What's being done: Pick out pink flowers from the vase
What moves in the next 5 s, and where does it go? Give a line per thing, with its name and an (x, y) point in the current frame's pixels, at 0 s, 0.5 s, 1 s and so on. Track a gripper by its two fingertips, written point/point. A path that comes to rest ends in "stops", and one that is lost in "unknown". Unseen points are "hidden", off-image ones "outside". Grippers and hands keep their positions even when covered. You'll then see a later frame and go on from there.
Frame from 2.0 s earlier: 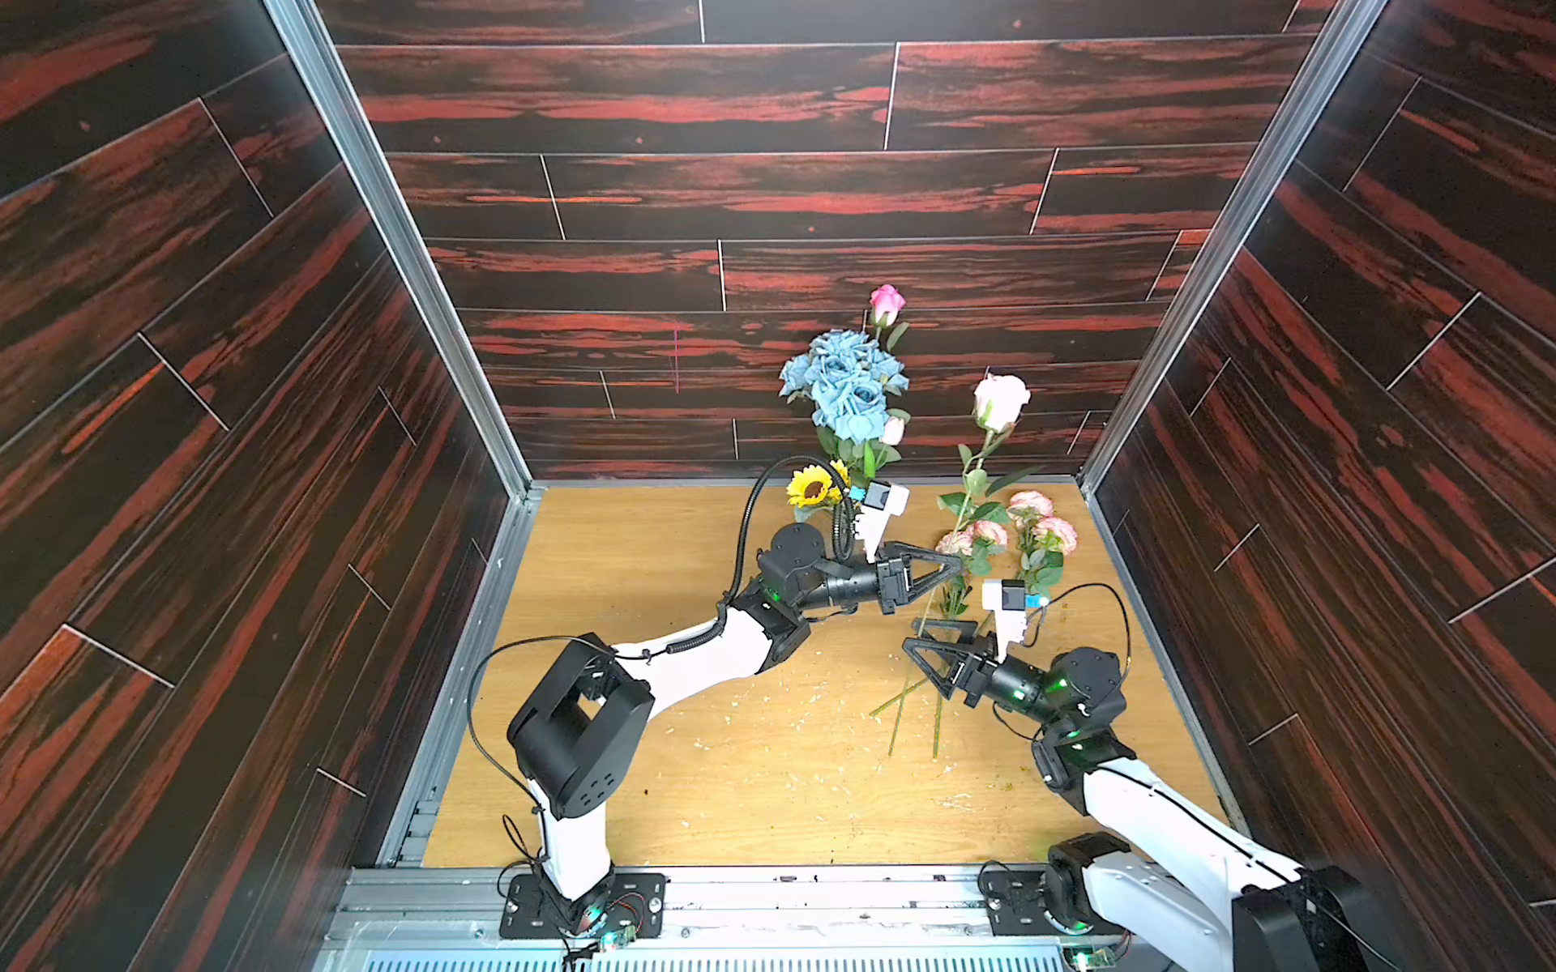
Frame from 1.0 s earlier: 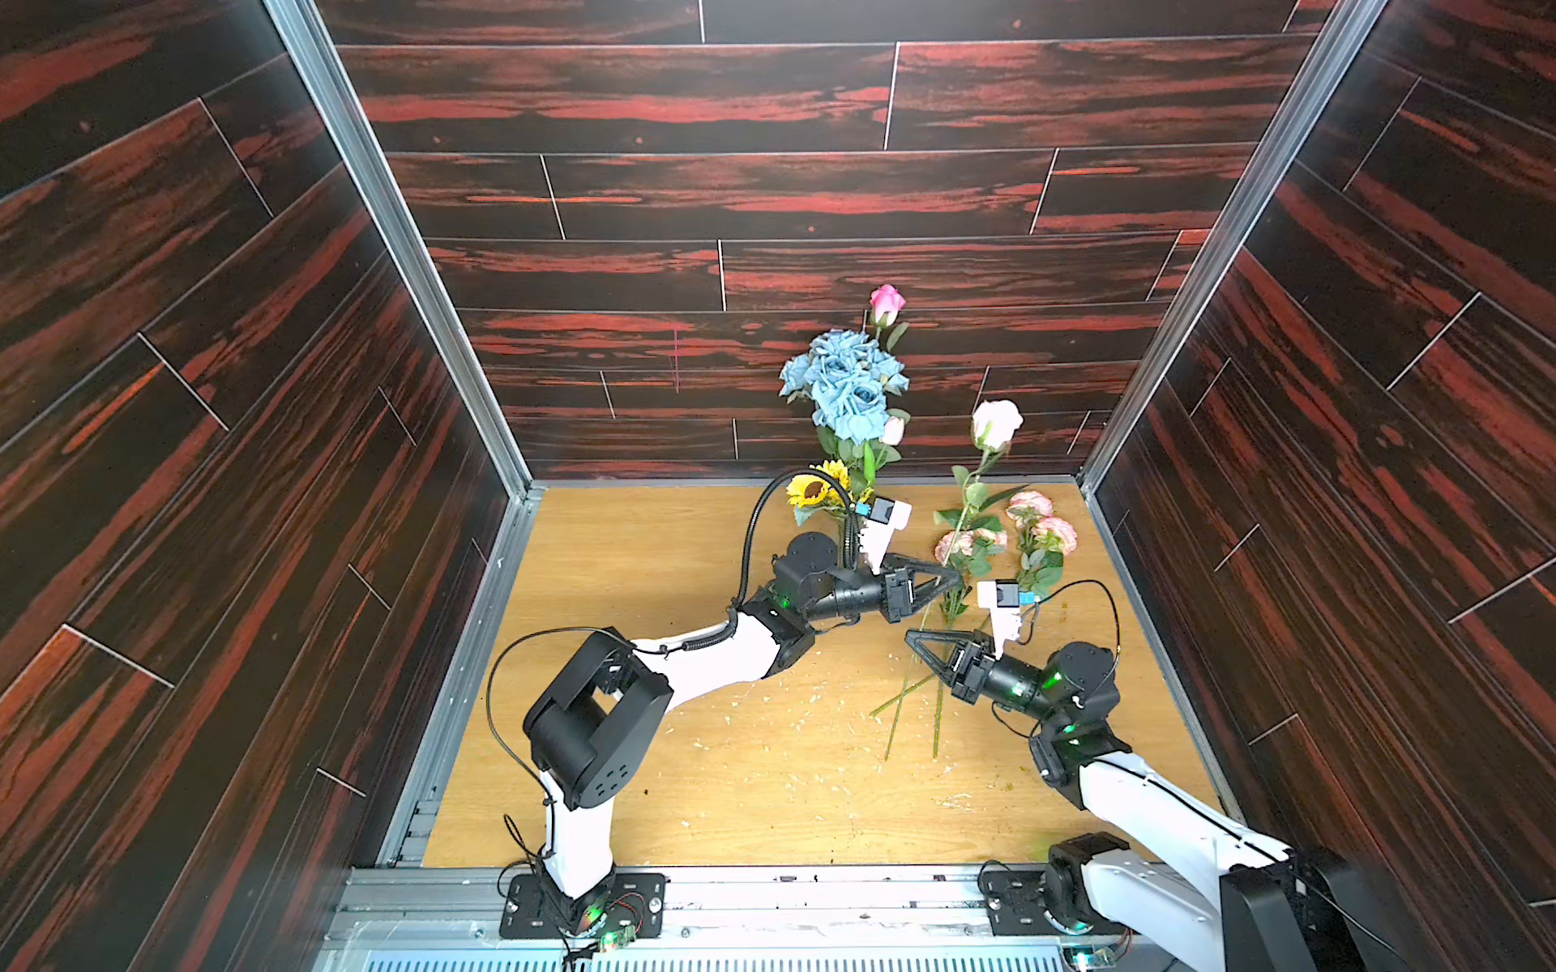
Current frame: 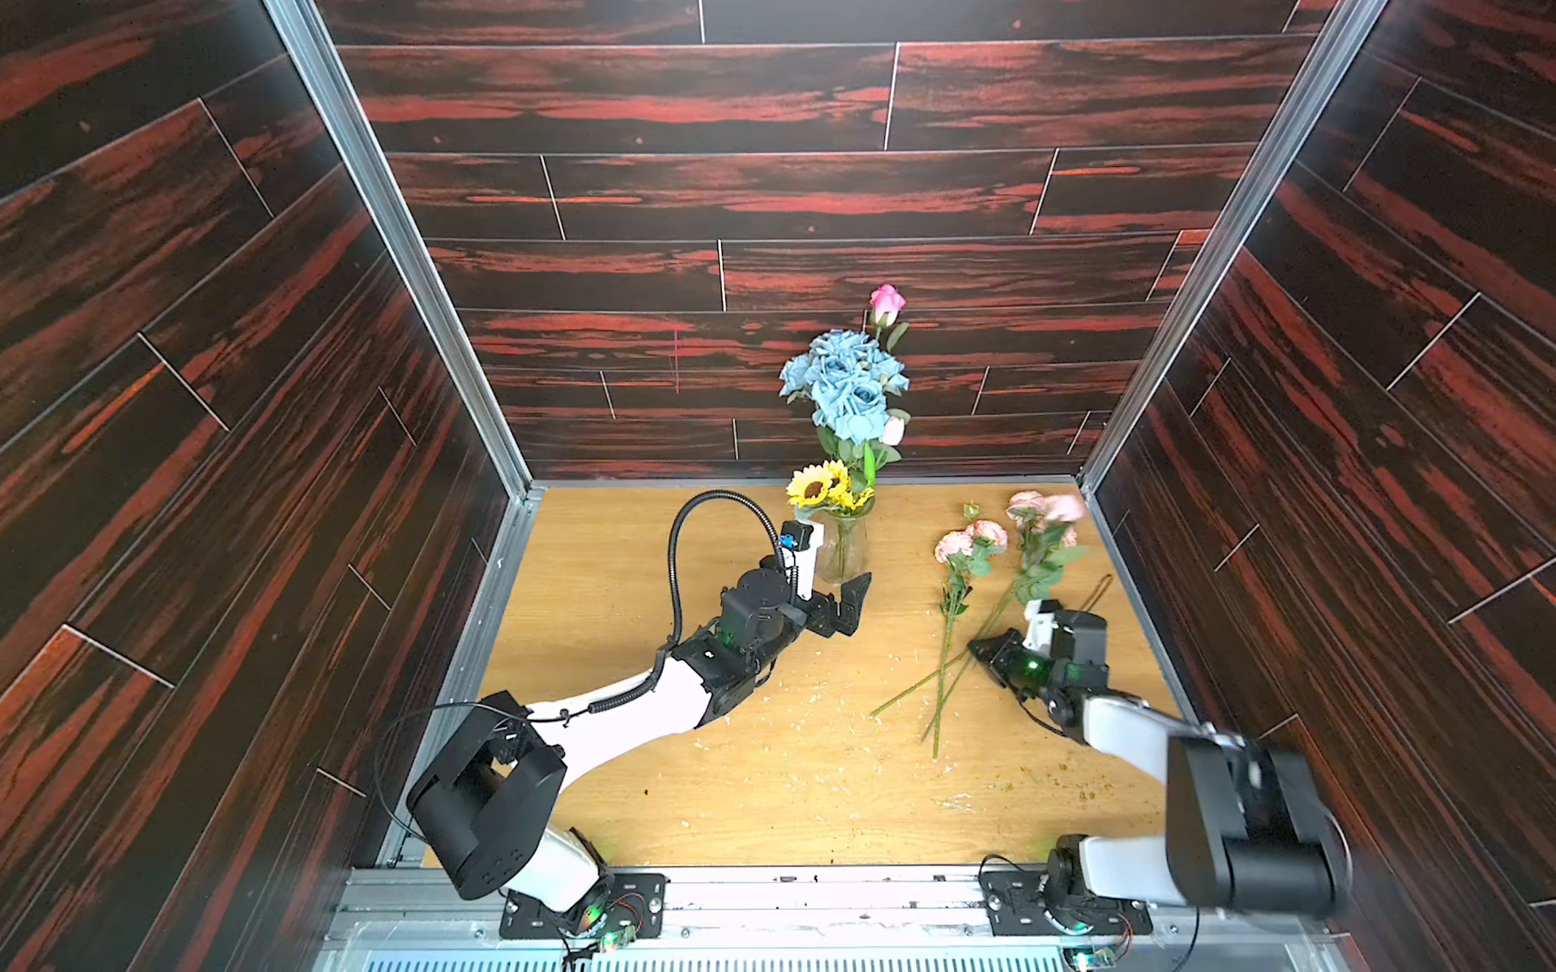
robot's left gripper: (813, 557)/(869, 578) (803, 564)/(860, 584) (797, 565)/(854, 586) (794, 564)/(852, 583) (830, 521)/(887, 548) (862, 497)/(909, 526) (855, 471)/(903, 496) (858, 445)/(902, 464) (868, 471)/(911, 489) (858, 460)/(902, 474) (866, 460)/(891, 467)
robot's right gripper: (970, 643)/(971, 645) (958, 654)/(959, 656) (957, 654)/(963, 661) (959, 611)/(994, 628) (936, 622)/(982, 628) (953, 621)/(997, 632) (947, 625)/(989, 636) (946, 625)/(988, 637) stops

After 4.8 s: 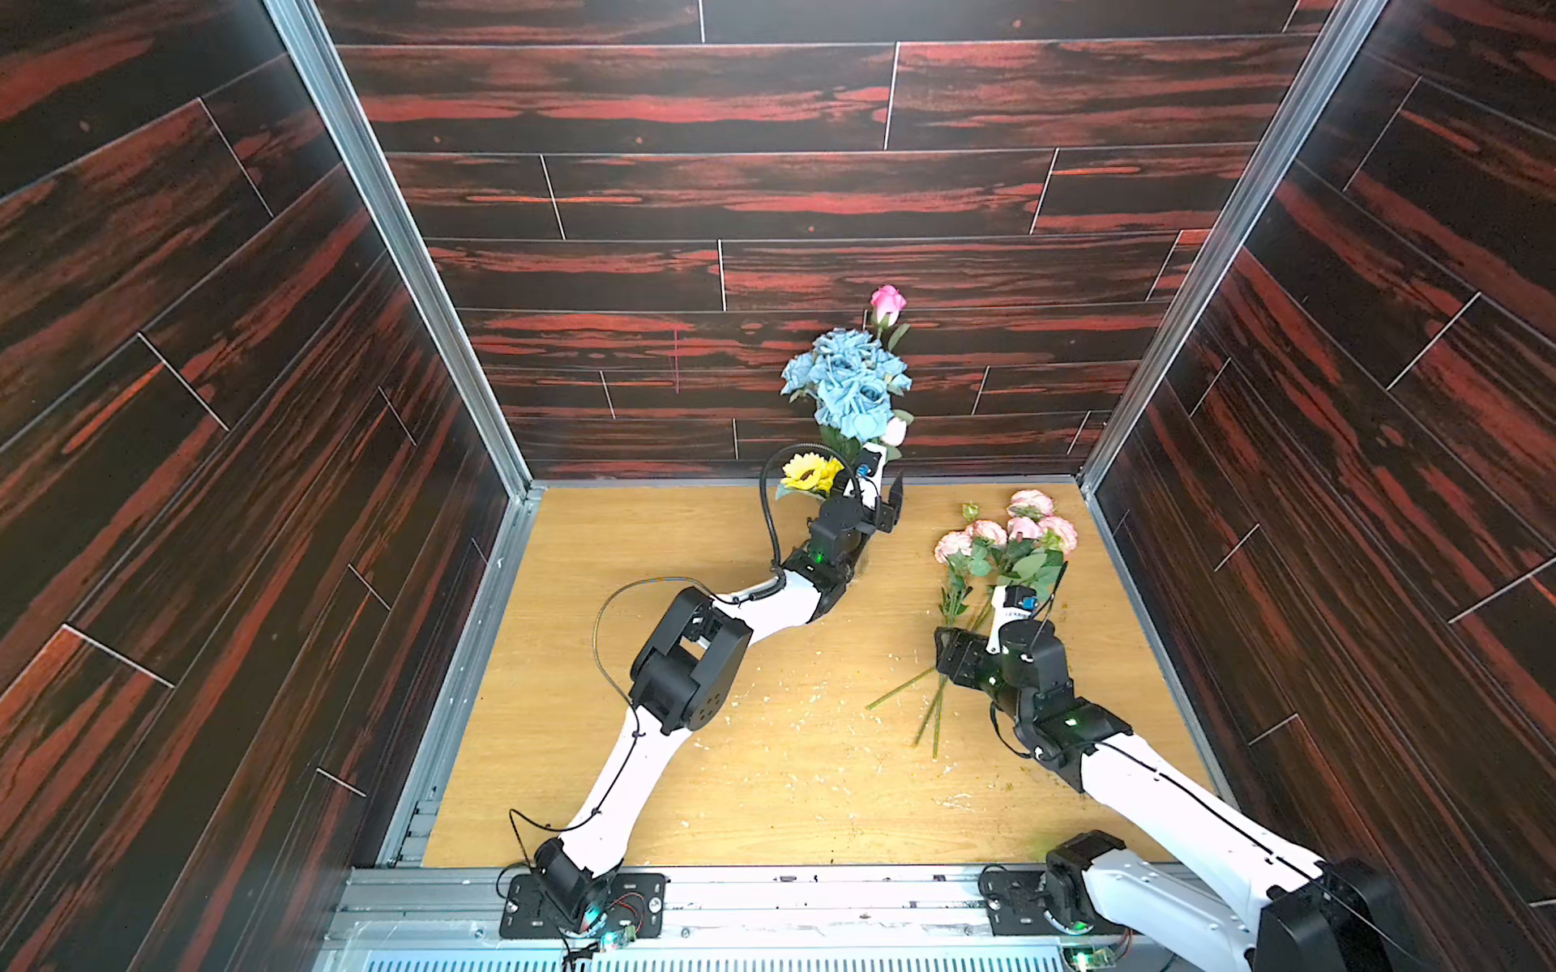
pale pink tulip: (868, 484) (868, 484) (867, 484) (875, 474) (891, 455) (895, 445) (919, 564) (936, 590) (940, 592) (978, 562) (999, 555)
robot's left gripper: (864, 459)/(900, 469) (869, 462)/(882, 465) (868, 466)/(875, 468) (884, 451)/(890, 453) (904, 409)/(911, 412) (897, 432)/(903, 437) (926, 550)/(928, 553) (943, 570)/(944, 571) (941, 570)/(947, 576) (864, 549)/(908, 575) (774, 571)/(831, 587)
robot's right gripper: (937, 631)/(978, 642) (935, 632)/(976, 643) (934, 634)/(975, 644) (934, 634)/(975, 645) (934, 632)/(975, 642) (917, 639)/(951, 634) (916, 643)/(945, 625) (906, 646)/(922, 634) (909, 643)/(910, 642) (936, 608)/(937, 608) (989, 619)/(990, 620)

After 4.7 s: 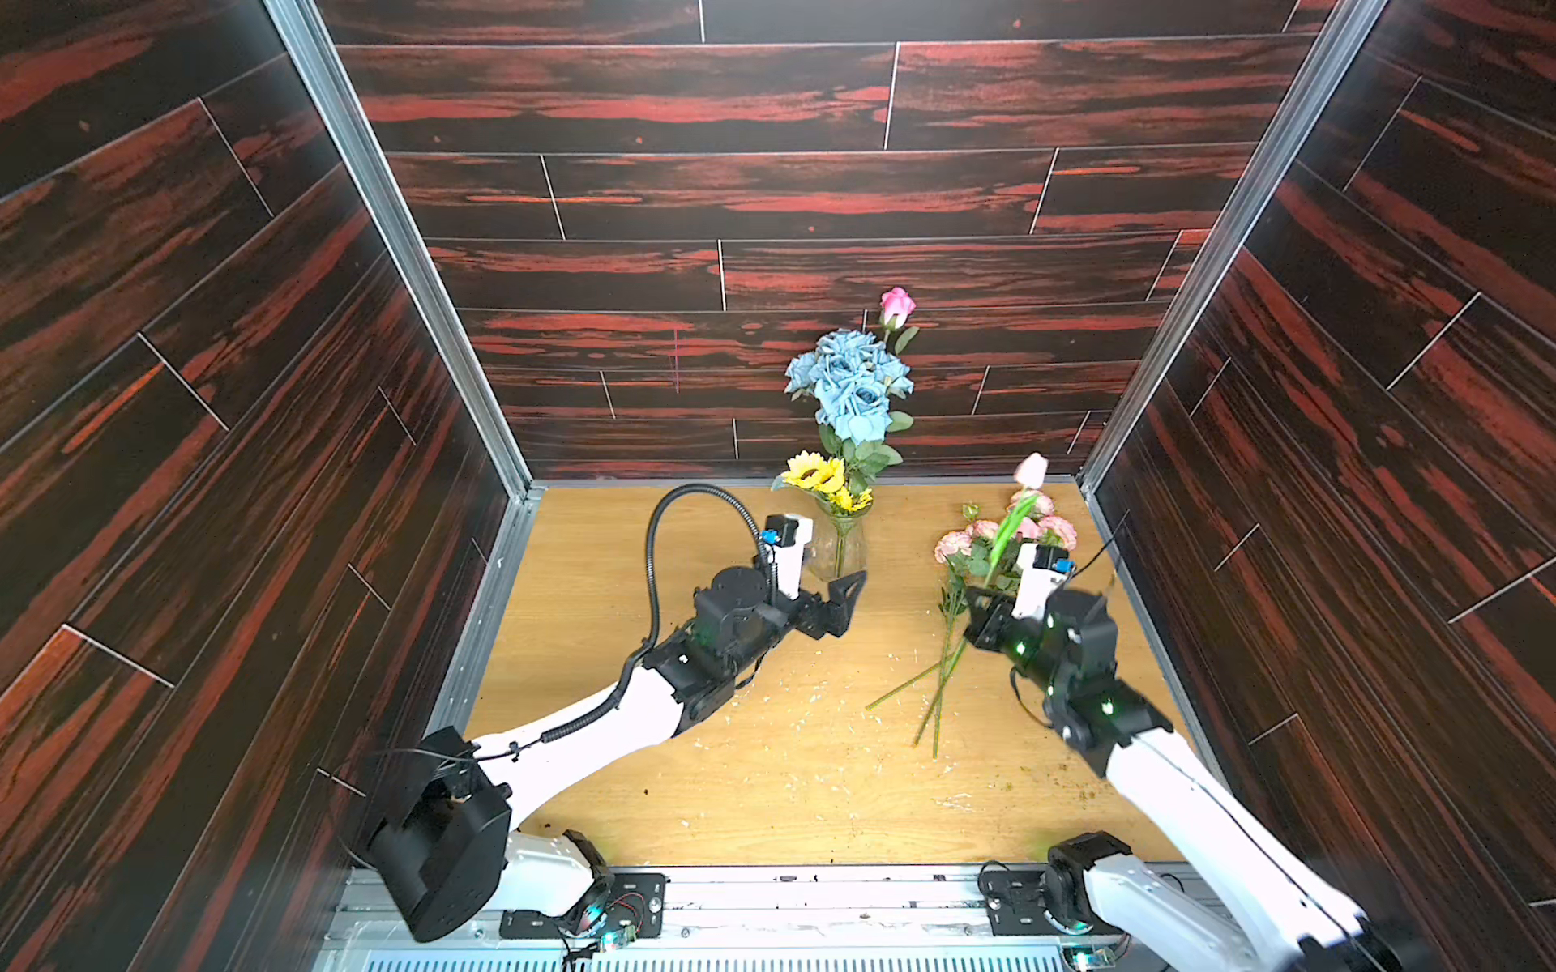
pale pink tulip: (1002, 542) (998, 564) (994, 586) stops
robot's left gripper: (812, 555)/(865, 576) (767, 573)/(824, 588) (768, 578)/(824, 593) (767, 578)/(823, 591) (692, 580)/(758, 577) (569, 599)/(633, 583) (543, 622)/(601, 603) (569, 626)/(627, 613) stops
robot's right gripper: (968, 591)/(969, 591) (979, 638)/(981, 639) (975, 632)/(977, 633) (978, 628)/(1002, 640) (967, 586)/(1023, 606) (969, 587)/(1030, 594) (997, 594)/(1060, 605) (1023, 597)/(1088, 613) stops

